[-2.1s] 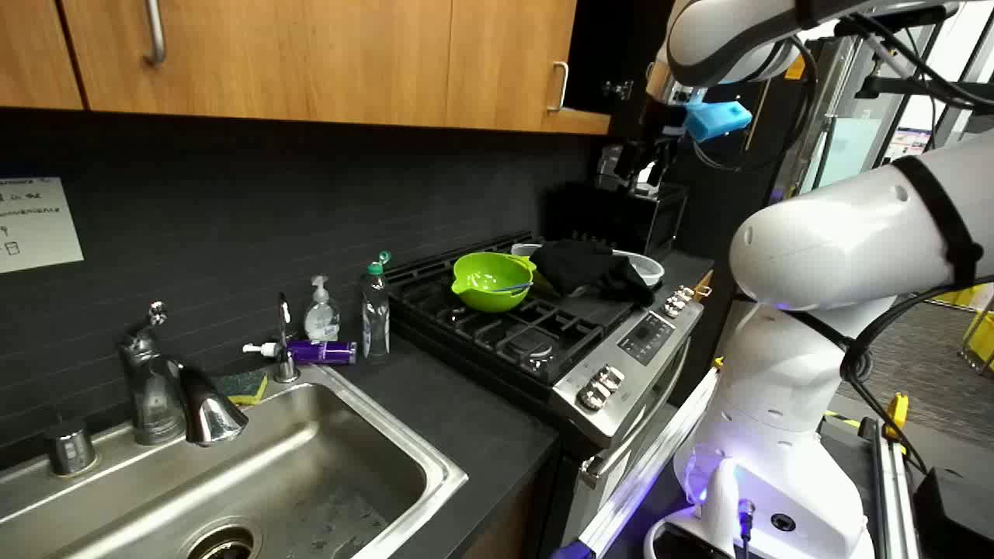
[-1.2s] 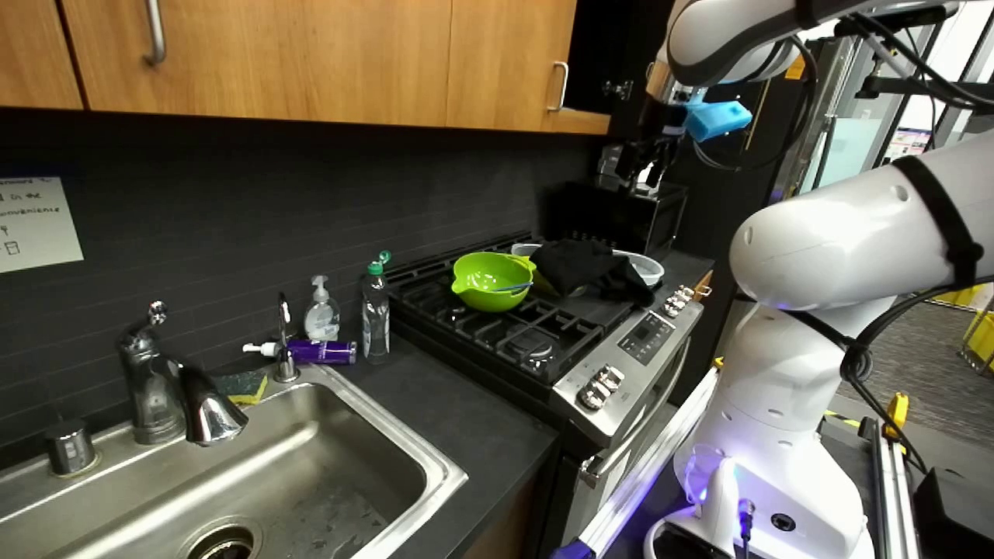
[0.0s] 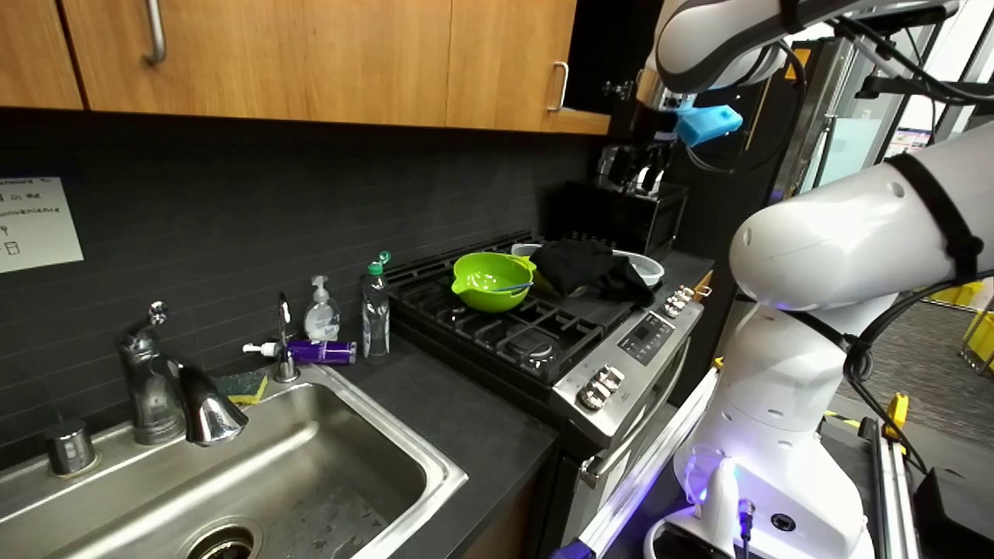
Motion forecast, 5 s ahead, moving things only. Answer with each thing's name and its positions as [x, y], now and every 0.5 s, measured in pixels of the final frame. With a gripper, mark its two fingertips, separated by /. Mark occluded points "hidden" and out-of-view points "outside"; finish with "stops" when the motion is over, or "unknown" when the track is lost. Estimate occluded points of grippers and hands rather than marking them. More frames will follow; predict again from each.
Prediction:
gripper: [644, 191]/[617, 203] [647, 195]/[619, 206] [635, 201]/[609, 209] [603, 200]/[582, 210] [580, 206]/[562, 220] [574, 212]/[556, 227] [574, 220]/[556, 236] [572, 235]/[552, 251] [581, 254]/[557, 270] [571, 266]/[547, 281] [564, 276]/[538, 291]

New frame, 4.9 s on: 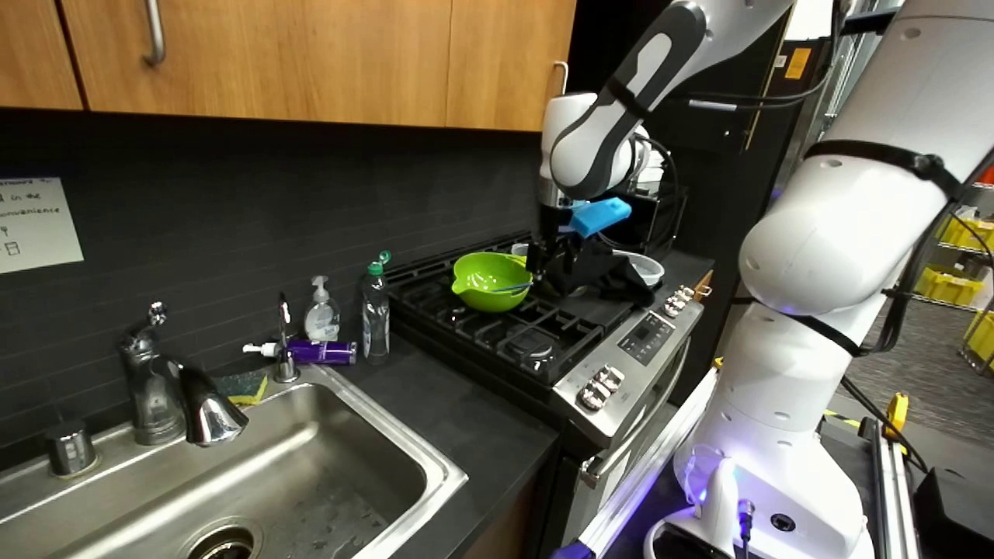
gripper: [566, 274]/[540, 288] [557, 279]/[529, 293] [549, 273]/[522, 287] [549, 263]/[521, 277] [539, 238]/[512, 252] [541, 210]/[515, 224] [549, 217]/[521, 229] [566, 214]/[535, 223] [593, 212]/[556, 218] [654, 216]/[611, 216] [653, 216]/[610, 216]

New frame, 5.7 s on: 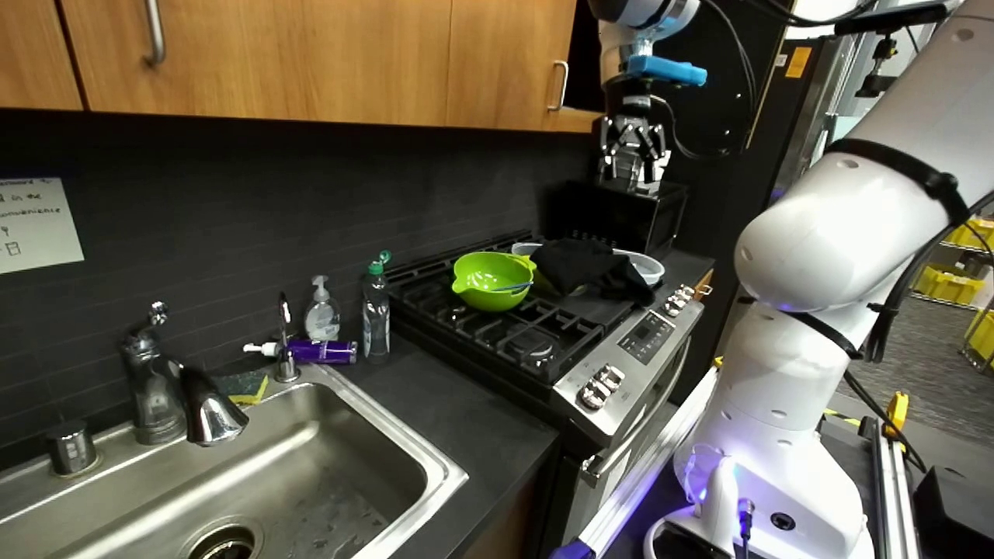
gripper: [647, 185]/[611, 183] [649, 205]/[623, 191] [632, 218]/[619, 207] [613, 214]/[601, 208] [603, 212]/[590, 210] [603, 213]/[590, 211] [606, 215]/[592, 212] [601, 216]/[586, 218] [593, 213]/[578, 224] [585, 209]/[571, 222] [583, 213]/[570, 226]

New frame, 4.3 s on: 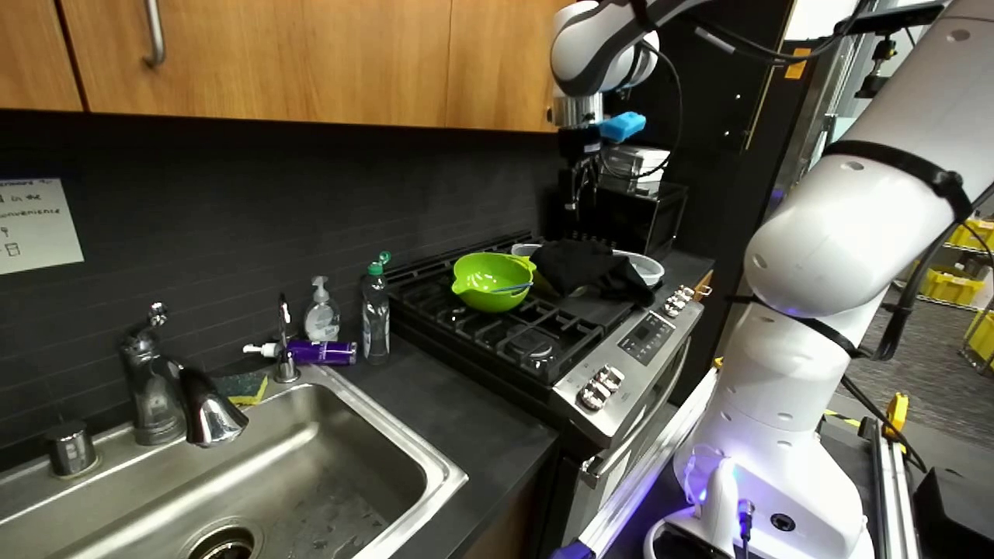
gripper: [589, 208]/[574, 221] [584, 213]/[571, 225] [583, 213]/[570, 226] [583, 213]/[570, 226] [575, 209]/[561, 223] [560, 222]/[544, 234] [544, 232]/[528, 243] [542, 246]/[526, 256] [542, 249]/[525, 259] [536, 254]/[519, 263] [530, 262]/[513, 272]

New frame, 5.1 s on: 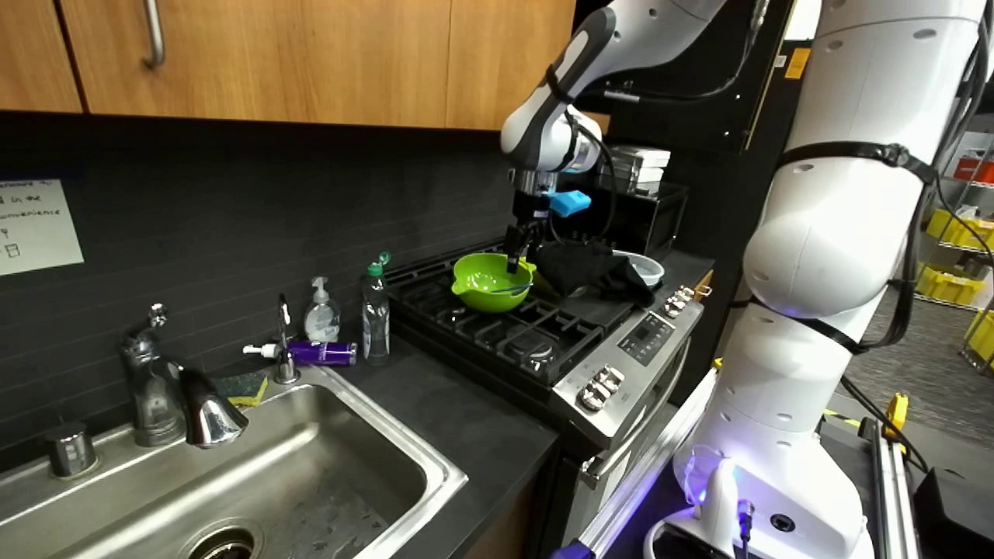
blue plastic fork: [505, 290] [505, 290] [505, 290] [505, 290] [509, 291] [514, 292] [513, 290] [510, 286] [508, 282] [513, 277] [520, 267]
gripper: [529, 263]/[513, 273] [528, 270]/[511, 280] [524, 273]/[509, 282] [522, 280]/[508, 289] [532, 285]/[517, 294] [530, 286]/[519, 293] [530, 285]/[519, 293] [527, 287]/[521, 291] [525, 288]/[524, 288] [530, 282]/[529, 283] [536, 273]/[535, 274]

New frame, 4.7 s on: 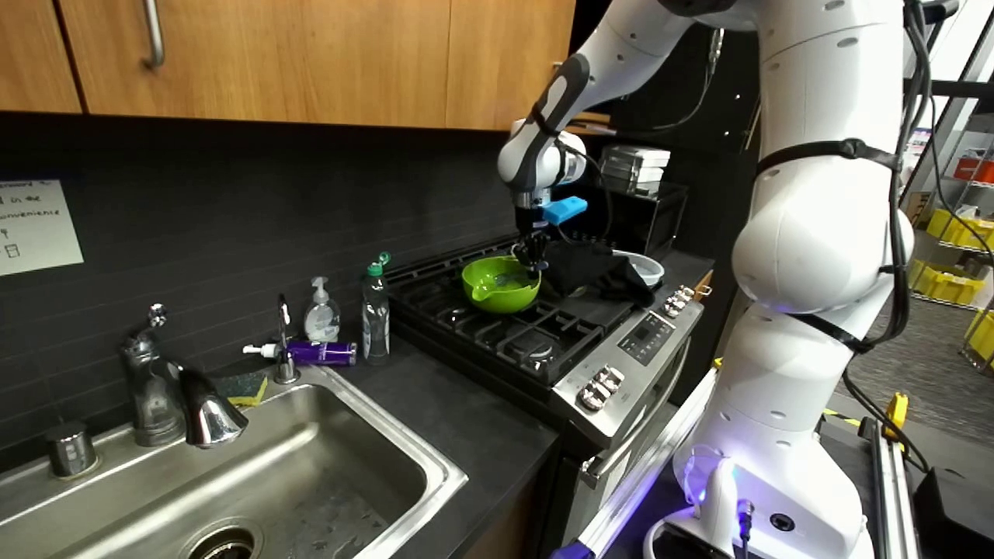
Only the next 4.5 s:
blue plastic fork: [519, 273] [520, 262] [513, 257] [505, 252] [506, 247] [529, 240] [529, 221] [524, 212] [523, 234] [526, 243]
gripper: [534, 278]/[533, 279] [535, 267]/[534, 268] [519, 265]/[518, 265] [504, 269]/[504, 269] [521, 266]/[521, 266] [542, 260]/[543, 260] [547, 229]/[549, 228] [532, 230]/[533, 228] [528, 247]/[529, 245] [529, 255]/[529, 253]

